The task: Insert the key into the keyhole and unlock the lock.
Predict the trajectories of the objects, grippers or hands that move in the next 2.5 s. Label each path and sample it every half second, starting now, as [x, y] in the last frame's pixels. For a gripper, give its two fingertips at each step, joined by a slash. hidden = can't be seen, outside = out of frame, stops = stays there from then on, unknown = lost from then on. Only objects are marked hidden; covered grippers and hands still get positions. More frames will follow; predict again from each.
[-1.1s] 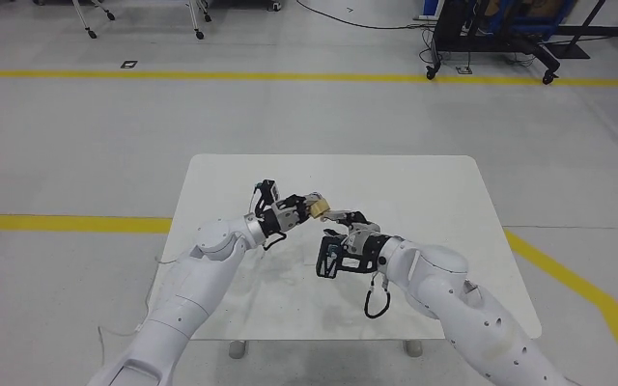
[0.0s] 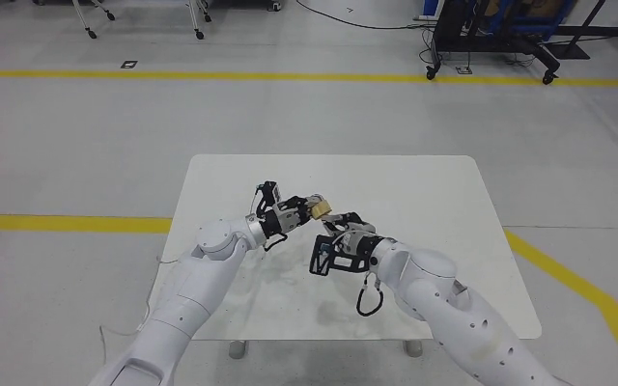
brass padlock: [318, 206] [318, 206] [317, 207] [313, 225] [315, 230] [318, 230]
small metal key: [325, 217] [326, 216] [325, 219] [313, 238] [318, 239] [327, 235]
robot's left gripper: [325, 198]/[325, 198] [326, 198]/[326, 198] [324, 195]/[324, 195] [321, 209]/[322, 209] [320, 226]/[321, 225] [304, 221]/[322, 195]
robot's right gripper: [324, 223]/[326, 214] [324, 216]/[325, 216] [327, 221]/[330, 215] [374, 230]/[416, 183] stops

